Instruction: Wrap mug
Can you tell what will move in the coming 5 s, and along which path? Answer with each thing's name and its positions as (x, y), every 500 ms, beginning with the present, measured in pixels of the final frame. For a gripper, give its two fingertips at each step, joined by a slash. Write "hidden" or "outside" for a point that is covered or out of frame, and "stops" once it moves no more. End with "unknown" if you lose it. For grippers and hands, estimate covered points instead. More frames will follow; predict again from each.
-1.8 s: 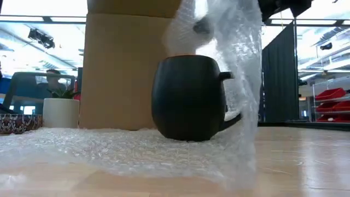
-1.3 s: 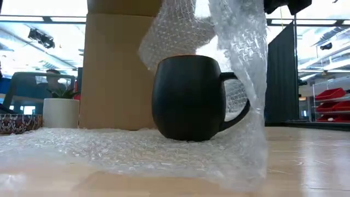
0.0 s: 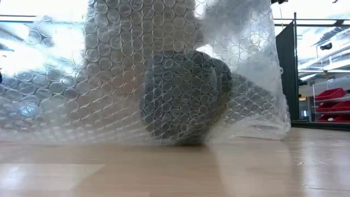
bubble wrap sheet: (150, 74) (152, 73) (155, 73) (155, 73) (154, 75) (152, 75) (148, 74) (147, 74) (151, 79) (156, 85) (157, 86)
left gripper: outside outside outside outside outside outside outside (145, 11)/(153, 11) (149, 27)/(157, 26) (153, 43)/(161, 42) (154, 44)/(161, 43)
right gripper: (206, 37)/(212, 41) (203, 37)/(210, 40) (201, 36)/(208, 40) (201, 38)/(208, 42) (205, 44)/(212, 48) (208, 48)/(214, 52) (207, 49)/(214, 52) (207, 49)/(213, 53) (215, 51)/(222, 55) (223, 53)/(230, 56) (220, 52)/(228, 54)

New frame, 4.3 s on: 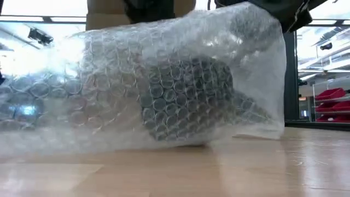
black mug: (186, 97) (186, 97) (186, 97) (187, 98) (188, 98) (188, 98) (199, 99) (213, 100) (212, 99) (228, 99) (236, 99)
bubble wrap sheet: (156, 85) (157, 86) (158, 86) (160, 88) (162, 90) (164, 93) (178, 98) (194, 102) (191, 98) (206, 99) (215, 99)
left gripper: (153, 43)/(161, 42) (154, 44)/(161, 42) (154, 45)/(162, 43) (152, 37)/(159, 36) (149, 23)/(154, 22) (137, 37)/(142, 35) (139, 77)/(147, 70) (157, 88)/(168, 77) (150, 90)/(161, 80) (158, 99)/(168, 90) (156, 94)/(162, 89)
right gripper: (224, 54)/(231, 57) (221, 52)/(229, 55) (219, 51)/(226, 53) (215, 53)/(223, 55) (211, 58)/(219, 60) (208, 62)/(216, 63) (210, 63)/(217, 65) (211, 66)/(219, 67) (206, 72)/(215, 73) (213, 75)/(221, 76) (222, 58)/(229, 58)

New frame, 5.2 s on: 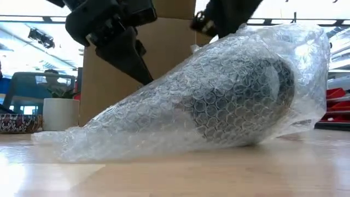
black mug: (236, 99) (237, 99) (238, 99) (238, 99) (239, 99) (241, 96) (238, 95) (231, 95) (224, 95) (221, 94) (219, 93)
bubble wrap sheet: (216, 99) (216, 98) (217, 97) (217, 96) (217, 99) (211, 92) (202, 86) (193, 84) (183, 81) stops
left gripper: (151, 88)/(155, 84) (155, 83)/(160, 79) (160, 78)/(165, 74) (161, 85)/(167, 79) (141, 106)/(148, 100) (136, 111)/(143, 105) (135, 102)/(142, 97) (133, 88)/(140, 84) (131, 74)/(138, 70) (128, 71)/(134, 67) (126, 70)/(132, 66)
right gripper: (225, 47)/(232, 46) (225, 57)/(232, 57) (225, 67)/(233, 68) (229, 61)/(236, 62) (221, 72)/(229, 73) (226, 70)/(234, 71) (227, 65)/(235, 66) (221, 62)/(229, 63) (216, 59)/(224, 60) (214, 43)/(222, 45) (207, 40)/(215, 41)

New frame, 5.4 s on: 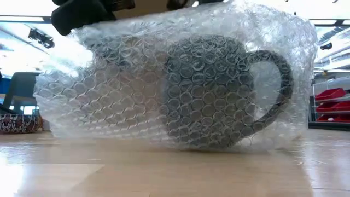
black mug: (219, 93) (210, 94) (211, 94) (211, 94) (212, 94) (213, 94) (215, 95) (214, 95) (216, 95) (213, 94) (211, 94)
bubble wrap sheet: (183, 79) (189, 90) (194, 92) (194, 92) (200, 93) (200, 93) (201, 93) (202, 92) (204, 93) (199, 95) (198, 96)
left gripper: (125, 70)/(131, 66) (125, 71)/(130, 66) (125, 72)/(131, 67) (126, 72)/(132, 66) (127, 71)/(133, 65) (128, 70)/(135, 65) (129, 70)/(135, 64) (129, 70)/(136, 64) (130, 70)/(136, 64) (139, 65)/(145, 61) (137, 89)/(144, 84)
right gripper: (203, 44)/(211, 45) (201, 61)/(209, 62) (198, 62)/(206, 63) (189, 28)/(194, 30) (199, 66)/(207, 67) (193, 42)/(200, 43) (207, 68)/(214, 70) (199, 53)/(206, 54) (217, 57)/(225, 58) (214, 61)/(222, 62) (208, 65)/(215, 66)

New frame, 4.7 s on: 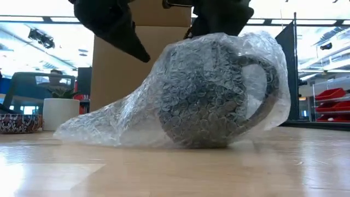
black mug: (212, 94) (211, 94) (211, 94) (211, 94) (214, 94) (221, 92) (227, 92) (226, 92) stops
bubble wrap sheet: (196, 96) (200, 96) (201, 95) (201, 95) (204, 95) (211, 92) (216, 91) (214, 92) (212, 94) stops
left gripper: (145, 62)/(150, 59) (131, 106)/(139, 101) (136, 117)/(144, 110) (137, 116)/(145, 109) (138, 115)/(146, 109) (142, 111)/(150, 105) (145, 110)/(154, 104) (144, 118)/(153, 112) (142, 126)/(152, 120) stops
right gripper: (208, 63)/(215, 64) (208, 67)/(215, 68) (235, 25)/(240, 25) (231, 40)/(238, 40) (242, 50)/(250, 50) (239, 55)/(247, 56) (235, 57)/(243, 59) (229, 49)/(237, 50) (223, 41)/(230, 42) (226, 39)/(233, 39) (231, 38)/(238, 39)

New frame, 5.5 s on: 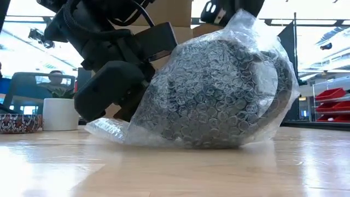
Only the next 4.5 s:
black mug: (224, 93) (213, 91) (197, 91) (192, 93) (184, 94) (160, 95) (154, 96) (153, 96) (150, 97) (146, 99)
bubble wrap sheet: (210, 91) (207, 92) (202, 93) (201, 95) (198, 97) (180, 99) (176, 98) (175, 100) (174, 104) (172, 108)
left gripper: (142, 128)/(151, 121) (145, 127)/(154, 121) (149, 104)/(158, 98) (156, 90)/(164, 83) (142, 41)/(148, 36) (123, 23)/(129, 18) (118, 28)/(124, 22) (119, 30)/(125, 24) (101, 52)/(108, 46) (78, 80)/(86, 74)
right gripper: (236, 37)/(243, 38) (223, 53)/(230, 54) (208, 64)/(216, 65) (204, 68)/(212, 70) (196, 71)/(204, 73) (173, 71)/(181, 73) (180, 36)/(186, 39) (169, 62)/(177, 63) (163, 73)/(171, 75) (160, 78)/(168, 80)

